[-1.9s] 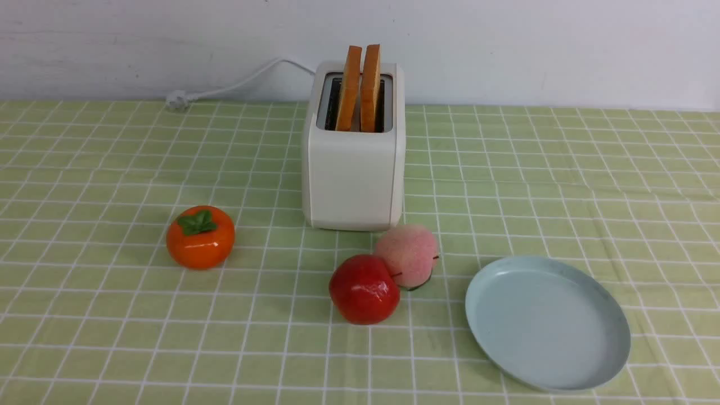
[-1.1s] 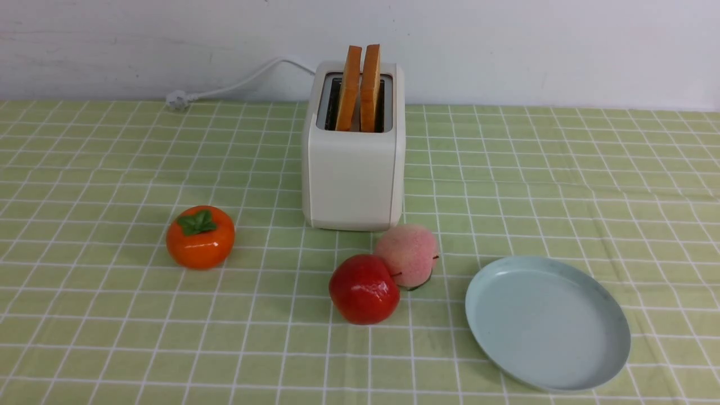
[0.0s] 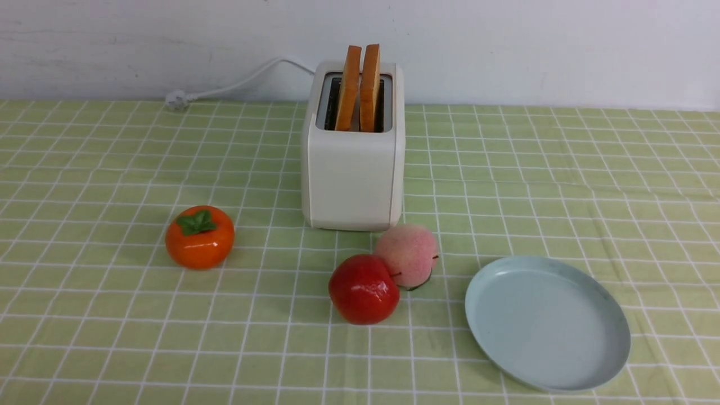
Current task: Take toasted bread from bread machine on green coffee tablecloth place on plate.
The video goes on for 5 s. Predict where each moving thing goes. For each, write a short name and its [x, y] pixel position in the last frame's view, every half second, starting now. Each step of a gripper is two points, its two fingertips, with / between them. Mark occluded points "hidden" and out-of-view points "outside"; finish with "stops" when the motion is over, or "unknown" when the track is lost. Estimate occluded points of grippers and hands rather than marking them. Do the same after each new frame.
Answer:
toasted bread slice: [350, 91] [350, 91] [350, 91] [350, 91] [350, 91] [349, 91] [343, 90] [337, 90] stops
robot's left gripper: outside outside [42, 173]/[42, 173] [250, 116]/[255, 116] [310, 97]/[346, 101] [330, 95]/[364, 101] [327, 94]/[355, 99] [325, 83]/[353, 87] [316, 88]/[342, 91] [314, 82]/[338, 86] [319, 83]/[339, 86]

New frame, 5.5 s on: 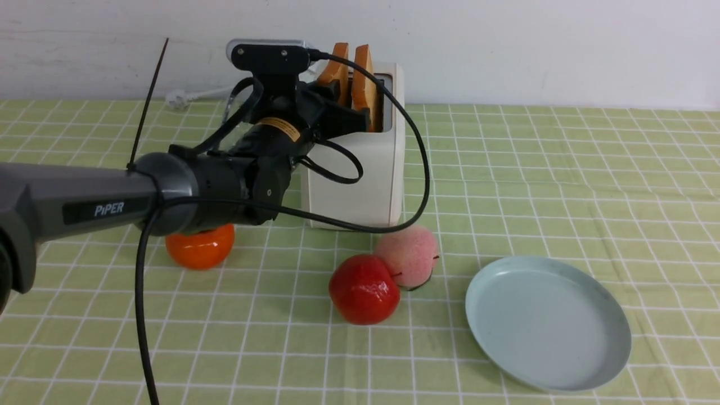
toasted bread slice: [333, 89] [329, 39] [321, 0] [486, 56] [540, 214] [567, 258] [577, 302] [562, 315] [534, 324] [528, 326] [528, 326]
robot's left gripper: [330, 86]/[338, 87] [322, 15]/[331, 16] outside [472, 4]/[484, 7] [532, 178]/[543, 181] [553, 221]/[563, 223] [565, 266]/[576, 267] [526, 278]/[562, 281] [485, 195]/[549, 198] [349, 164]/[349, 164] [91, 260]/[91, 260]
robot's right gripper: outside outside outside outside outside outside outside outside outside outside [507, 187]/[508, 186]

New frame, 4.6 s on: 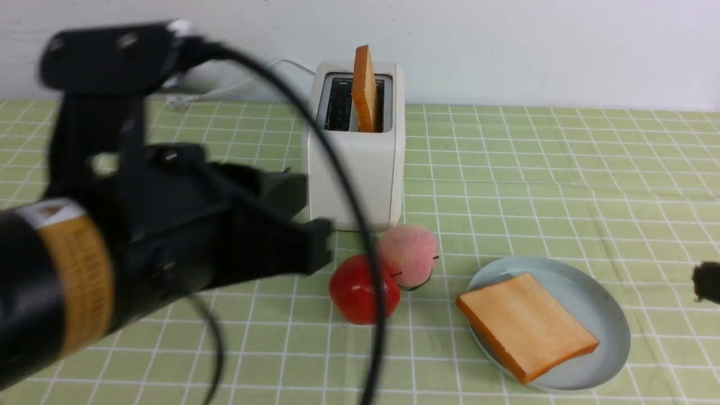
toasted bread slice: [364, 91] [364, 91] [364, 91] [364, 91] [366, 88] [371, 81] [404, 65] [497, 149] [618, 304] [603, 270] [591, 283]
robot's left gripper: [292, 189]/[292, 189] [66, 264]/[66, 264] [51, 243]/[51, 243] [53, 239]/[53, 239] [61, 240]/[61, 240] [61, 240]/[61, 241] [67, 250]/[69, 250] outside outside stops
robot's right gripper: [696, 279]/[698, 279] [469, 167]/[471, 166] [363, 96]/[403, 88] [337, 90]/[378, 83] [347, 100]/[377, 92] [361, 88]/[371, 86] [385, 22]/[396, 19] [523, 140]/[535, 135] [613, 272]/[627, 268] [593, 246]/[606, 242] [575, 260]/[586, 255]

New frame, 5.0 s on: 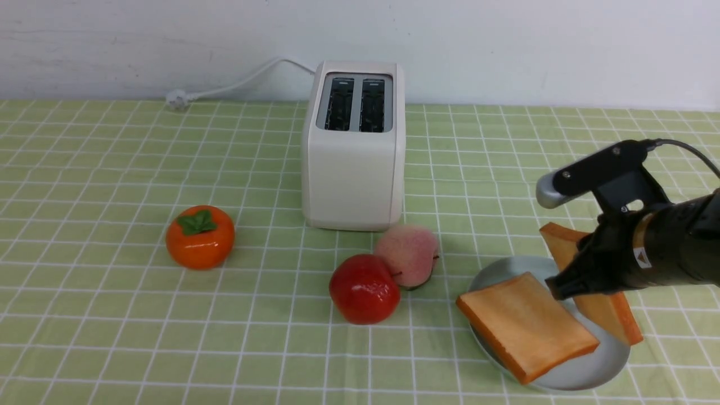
toasted bread slice: [591, 283] [577, 292] [559, 319] stops
robot's right gripper: [575, 260]/[586, 255] [552, 275]/[593, 259] [579, 254]/[634, 241] outside outside outside outside outside stops

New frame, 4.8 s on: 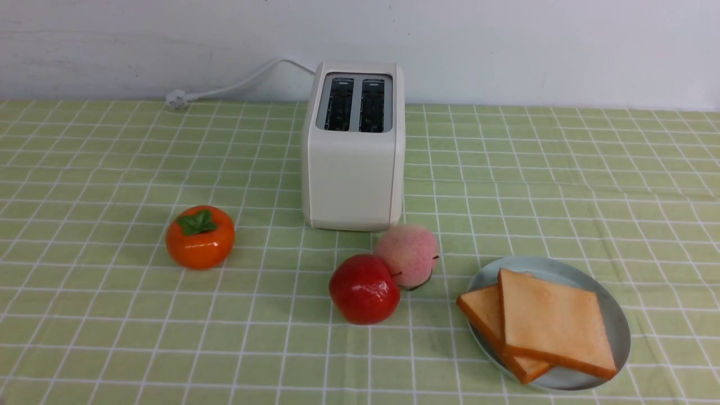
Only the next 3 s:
robot's left gripper: outside [89, 358]/[90, 358] outside outside stops

